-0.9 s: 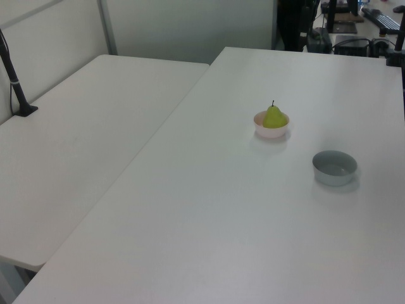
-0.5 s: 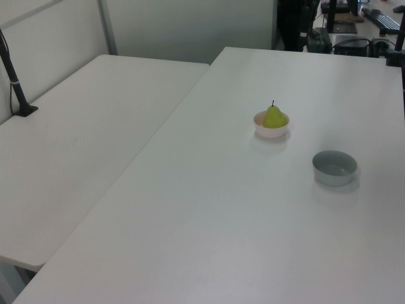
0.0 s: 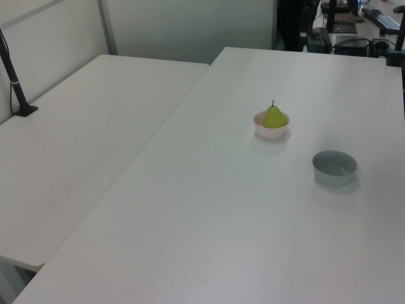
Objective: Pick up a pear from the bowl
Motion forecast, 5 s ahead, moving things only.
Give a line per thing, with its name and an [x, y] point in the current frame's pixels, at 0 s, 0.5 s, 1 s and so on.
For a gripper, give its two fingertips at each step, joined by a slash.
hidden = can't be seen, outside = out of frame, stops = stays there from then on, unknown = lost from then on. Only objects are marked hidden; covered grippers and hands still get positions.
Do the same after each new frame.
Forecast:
green pear: [274, 120] [274, 120] [274, 120] [274, 120] [274, 120] [274, 120] [274, 120] [274, 120] [274, 116] [276, 99] [287, 76]
gripper: [307, 35]/[302, 45] [306, 34]/[306, 44] [305, 35]/[308, 45] [305, 47]/[309, 57] [289, 74]/[291, 87] [279, 94]/[281, 108] [275, 107]/[277, 120] [275, 113]/[276, 121] [274, 111]/[275, 119] [275, 92]/[276, 100] [287, 67]/[288, 74]

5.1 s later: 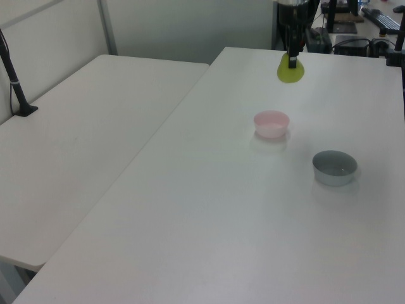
green pear: [290, 69] [305, 49] [312, 42] [306, 46] [305, 60] [302, 79] [302, 86] stops
gripper: [291, 62]/[292, 68] [305, 42]/[307, 47] [314, 33]/[318, 37] [306, 37]/[308, 42] [307, 55]/[307, 61] [305, 77]/[303, 82] [304, 79]/[303, 85] [302, 64]/[300, 73] [313, 34]/[312, 41] [329, 18]/[325, 23] [311, 26]/[305, 33]

